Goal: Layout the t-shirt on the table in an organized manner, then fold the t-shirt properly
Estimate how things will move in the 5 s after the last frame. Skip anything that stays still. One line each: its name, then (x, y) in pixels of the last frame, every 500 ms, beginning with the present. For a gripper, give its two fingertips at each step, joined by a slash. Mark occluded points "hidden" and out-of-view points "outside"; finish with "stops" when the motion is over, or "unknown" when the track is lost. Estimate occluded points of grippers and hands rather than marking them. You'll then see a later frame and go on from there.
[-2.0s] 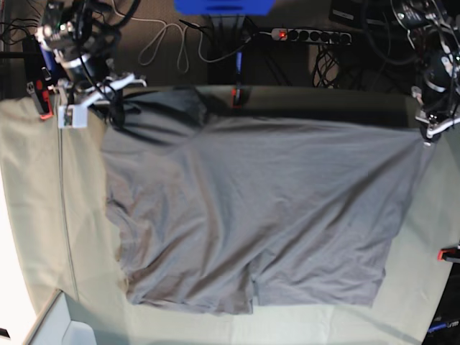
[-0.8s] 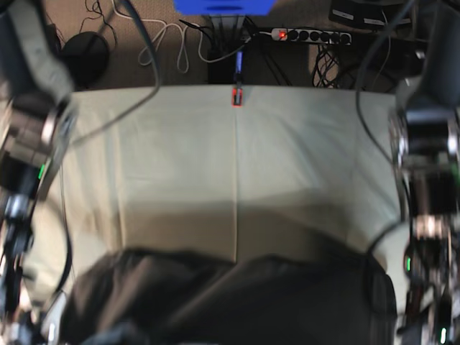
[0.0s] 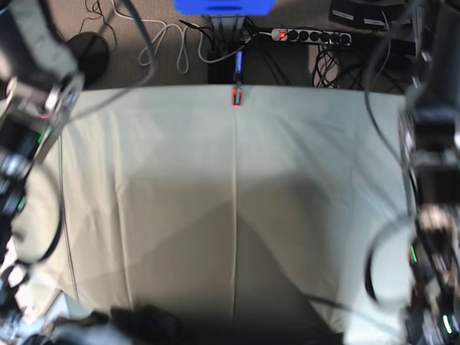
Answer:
grey t-shirt: (162, 332) (226, 259) (235, 225) (242, 208) (241, 218) (240, 232) (239, 236) stops
robot's left gripper: outside (401, 250)/(401, 251) (424, 178)/(424, 178) (423, 144)/(423, 145) (433, 161)/(432, 161) (417, 202)/(417, 202) (406, 218)/(406, 218) (409, 217)/(402, 233) (409, 181)/(398, 202) (406, 177)/(394, 197) (406, 197)/(388, 212)
robot's right gripper: outside (79, 208)/(77, 208) (85, 145)/(84, 145) (110, 113)/(109, 113) (114, 123)/(113, 123) (110, 182)/(109, 182) (108, 223)/(107, 222) (125, 233)/(115, 232) (106, 189)/(92, 187) (108, 167)/(93, 166) (108, 160)/(94, 159)

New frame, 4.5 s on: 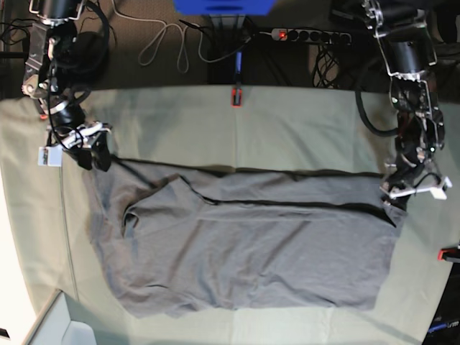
robot's left gripper: (406, 177)/(394, 197) (406, 197)/(388, 212) (400, 206)/(389, 216) (410, 221)/(410, 221) (420, 243)/(417, 244) (422, 224)/(404, 233) (429, 179)/(413, 190) (426, 178)/(409, 189) (422, 172)/(406, 183) (422, 195)/(406, 207) (419, 183)/(403, 193)
robot's right gripper: (108, 167)/(93, 166) (108, 160)/(94, 159) (108, 159)/(94, 158) (107, 162)/(92, 161) (110, 164)/(95, 163) (119, 179)/(104, 179) (124, 182)/(104, 185) (114, 178)/(113, 178) (89, 181)/(88, 181) (90, 176)/(89, 176) (91, 173)/(90, 173)

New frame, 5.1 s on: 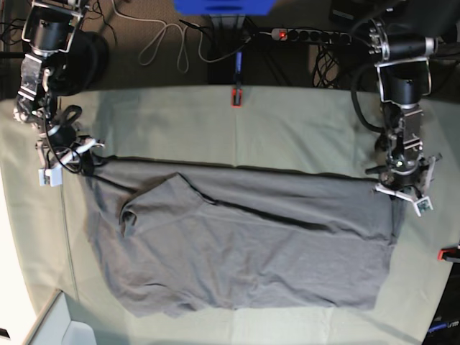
grey t-shirt: (239, 236) (239, 236) (240, 233) (242, 230) (243, 223) (246, 202) (248, 183) (247, 181) stops
robot's left gripper: (414, 186)/(400, 193) (406, 189)/(405, 189) (431, 220)/(430, 220) (434, 232)/(433, 233) (432, 175)/(432, 176) (440, 143)/(440, 143) (449, 134)/(448, 135) (437, 118)/(437, 119) (440, 123)/(438, 125) outside/(458, 157) outside/(458, 180)
robot's right gripper: (91, 173)/(90, 173) (91, 173)/(90, 173) (83, 209)/(82, 209) (82, 222)/(80, 223) (95, 156)/(93, 156) (95, 128)/(94, 128) (84, 109)/(83, 109) (88, 99)/(86, 99) (78, 104)/(57, 104) (70, 180)/(48, 180) (110, 227)/(89, 228)

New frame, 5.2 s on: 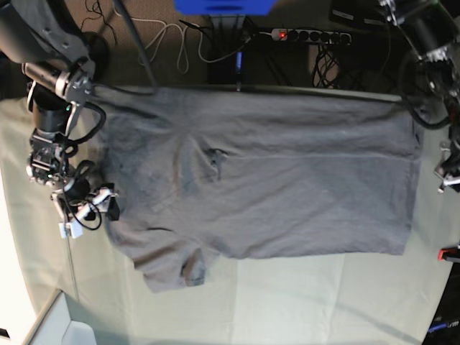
grey t-shirt: (247, 179) (247, 179) (247, 179) (248, 179) (249, 179) (250, 177) (251, 173) (248, 160) (245, 152) stops
robot's left gripper: outside/(451, 183) (438, 196)/(421, 208) (427, 229)/(407, 235) (414, 216)/(394, 221) (416, 201)/(397, 208) (405, 205)/(404, 205) (409, 196)/(408, 196) (406, 187)/(405, 188) (422, 172)/(418, 174) (431, 180)/(409, 194) (429, 204)/(409, 220)
robot's right gripper: (117, 216)/(97, 216) (117, 213)/(115, 213) (118, 213)/(117, 213) (118, 213)/(117, 213) (118, 213)/(117, 213) (117, 213)/(116, 213) (113, 198)/(111, 199) (93, 170)/(92, 170) (93, 166)/(91, 166) (94, 156)/(81, 158) (96, 160)/(75, 162)

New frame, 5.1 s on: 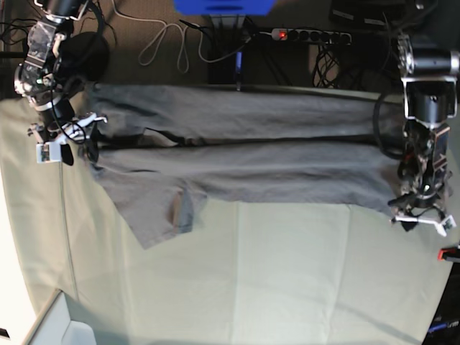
robot's left gripper: (430, 207)/(410, 223) (407, 211)/(384, 222) (400, 208)/(382, 215) (393, 210)/(392, 211) (401, 204)/(400, 205) (402, 219)/(401, 219) (402, 220)/(401, 220) (402, 220)/(401, 220) (406, 220)/(405, 221) stops
robot's right gripper: (96, 160)/(75, 162) (82, 175)/(60, 177) (82, 194)/(60, 195) (117, 202)/(97, 204) (108, 200)/(89, 202) (107, 201)/(89, 202) (132, 193)/(113, 198) (123, 196)/(122, 197) (113, 221)/(112, 222) (119, 202)/(106, 205) (129, 196)/(110, 200)

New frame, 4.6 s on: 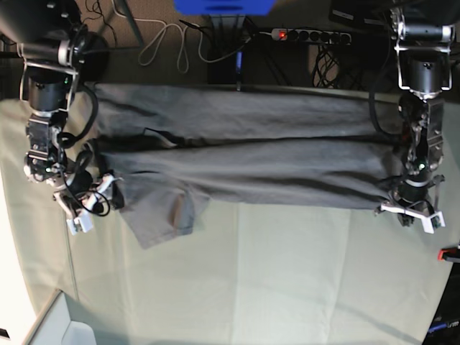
grey t-shirt: (245, 153) (246, 155) (248, 158) (247, 171) (247, 169) (247, 156) (245, 147) (244, 143) stops
robot's left gripper: (405, 221)/(404, 222) (405, 221)/(404, 221) (406, 225)/(405, 225) (414, 265)/(412, 265) (417, 259)/(416, 260) (416, 214)/(415, 215) (409, 192)/(408, 193) (416, 163)/(414, 165) (428, 153)/(412, 167) (440, 170)/(425, 185) (419, 186)/(402, 200)
robot's right gripper: (121, 203)/(104, 207) (133, 195)/(114, 200) (123, 210)/(122, 210) (117, 264)/(116, 264) (112, 251)/(111, 251) (116, 194)/(115, 195) (105, 169)/(104, 170) (94, 150)/(93, 151) (103, 140)/(103, 140) (104, 130)/(101, 130) (105, 124)/(98, 125)

